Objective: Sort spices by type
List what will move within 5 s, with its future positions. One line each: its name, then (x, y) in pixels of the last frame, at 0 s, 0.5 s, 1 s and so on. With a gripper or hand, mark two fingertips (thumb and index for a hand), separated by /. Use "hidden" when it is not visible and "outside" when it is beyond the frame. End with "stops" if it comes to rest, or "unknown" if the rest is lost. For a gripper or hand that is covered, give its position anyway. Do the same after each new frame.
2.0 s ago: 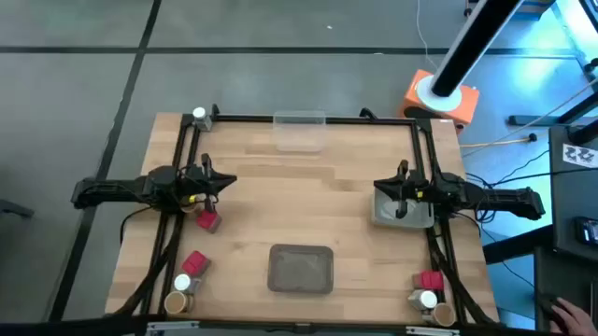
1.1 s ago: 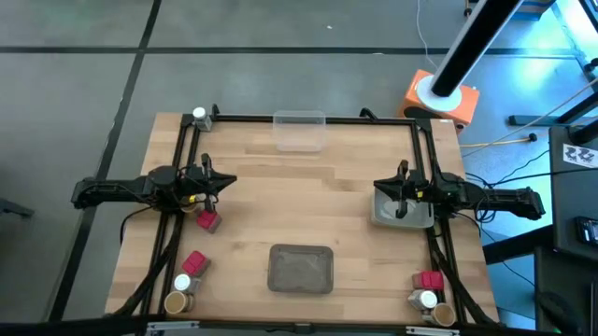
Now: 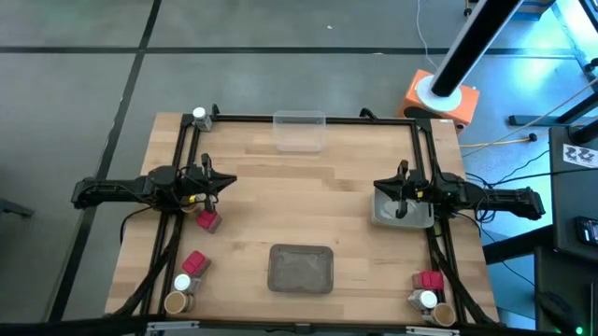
robot's left gripper: (237, 178)/(237, 179) (237, 178)/(237, 179) (237, 178)/(237, 179) (237, 178)/(237, 179) (231, 170)/(231, 170) (238, 166)/(238, 166) (236, 126)/(236, 126) (221, 95)/(222, 95) (215, 89)/(215, 89) (206, 77)/(207, 77) (200, 83)/(201, 83)
robot's right gripper: (373, 184)/(373, 183) (373, 184)/(373, 183) (373, 184)/(373, 183) (373, 184)/(373, 183) (375, 177)/(376, 176) (378, 171)/(379, 170) (380, 166)/(380, 165) (382, 162)/(383, 160) (388, 155)/(390, 154) (387, 149)/(388, 147) (372, 143)/(374, 141)

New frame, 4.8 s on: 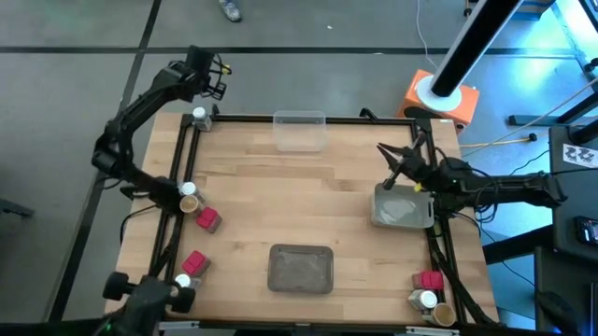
hand on the left: outside outside outside (172, 314)/(157, 303) (175, 321)/(160, 307) outside outside outside outside (162, 320)/(145, 310) outside
robot's left gripper: (199, 78)/(200, 79) (200, 88)/(206, 90) (202, 77)/(213, 82) (199, 88)/(210, 93) (202, 95)/(211, 102) (201, 100)/(212, 109) (200, 106)/(209, 117) (199, 108)/(207, 117) (193, 107)/(202, 116) (197, 109)/(205, 116) (199, 112)/(206, 118)

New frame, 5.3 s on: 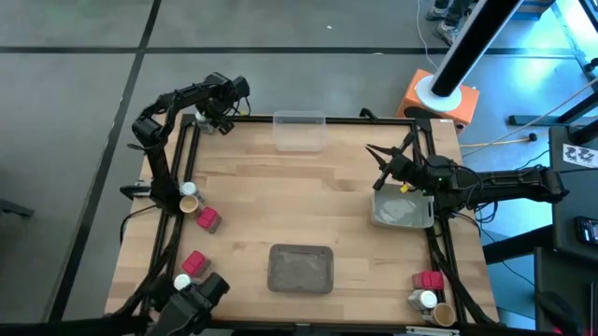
white-capped spice shaker: (206, 123) (214, 129) (215, 131) stops
hand on the left: outside (179, 329)/(163, 320) (181, 331)/(165, 324) (182, 333)/(166, 327) (197, 332)/(183, 324) (221, 330)/(208, 321) (225, 329)/(214, 321) (220, 328)/(207, 318) (213, 326)/(197, 314) outside outside
robot's left gripper: (202, 114)/(208, 121) (213, 121)/(218, 128) (217, 120)/(222, 127) (221, 112)/(228, 119) (251, 110)/(257, 116) (268, 103)/(273, 111) (270, 106)/(271, 108) (268, 105)/(271, 109) (241, 102)/(251, 114) (217, 109)/(228, 119) (212, 117)/(223, 127)

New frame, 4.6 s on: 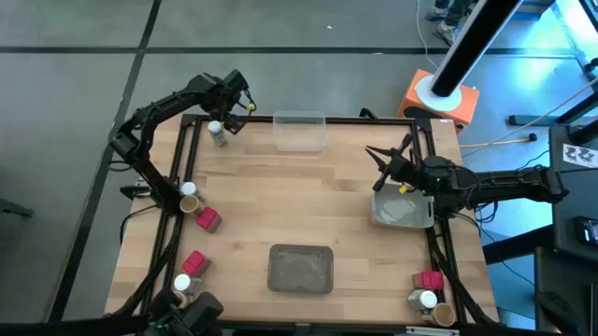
white-capped spice shaker: (218, 133) (218, 133) (218, 133) (218, 132) (225, 129) (233, 126) hidden hidden hidden hidden hidden
hand on the left: outside outside outside outside outside (188, 333)/(174, 324) (217, 334)/(204, 325) (235, 334)/(223, 325) (241, 332)/(230, 322) (246, 330)/(235, 319) (255, 327)/(243, 315)
robot's left gripper: (215, 113)/(226, 123) (210, 119)/(222, 129) (209, 123)/(220, 133) (213, 128)/(223, 138) (216, 131)/(222, 138) (233, 121)/(238, 130) (259, 110)/(264, 120) (275, 107)/(280, 118) (281, 109)/(287, 119) (285, 97)/(291, 107) (288, 98)/(294, 109)

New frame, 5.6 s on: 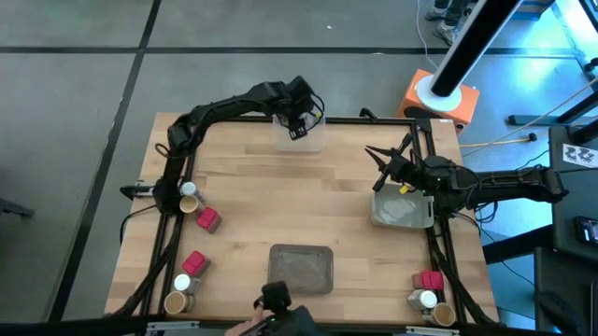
hand on the left: (273, 314)/(261, 304) (281, 311)/(270, 300) (281, 310)/(270, 300) (278, 309)/(268, 300) (281, 308)/(270, 298) (283, 307)/(273, 296) (284, 304)/(274, 294) (283, 308)/(271, 298) outside outside outside
robot's left gripper: (297, 112)/(301, 122) (305, 116)/(308, 126) (305, 119)/(308, 129) (302, 120)/(305, 129) (303, 122)/(307, 131) (306, 120)/(309, 129) (307, 116)/(312, 128) (306, 115)/(310, 127) (301, 116)/(306, 129) (280, 133)/(285, 147) (261, 131)/(270, 146)

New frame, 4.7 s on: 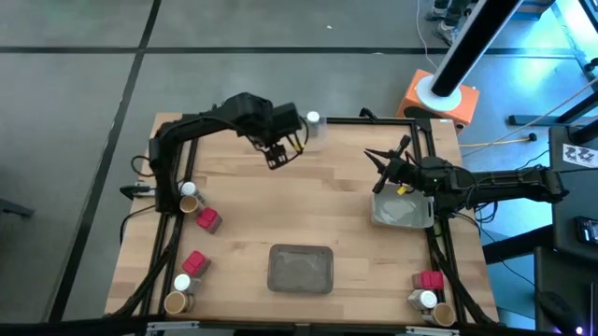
robot's left gripper: (270, 134)/(276, 149) (252, 131)/(261, 145) (225, 140)/(235, 153) (215, 155)/(225, 167) (204, 171)/(214, 182) (192, 179)/(202, 190) (183, 185)/(194, 196) (184, 186)/(194, 197) (185, 186)/(195, 197) (194, 184)/(205, 194) (192, 183)/(202, 194)

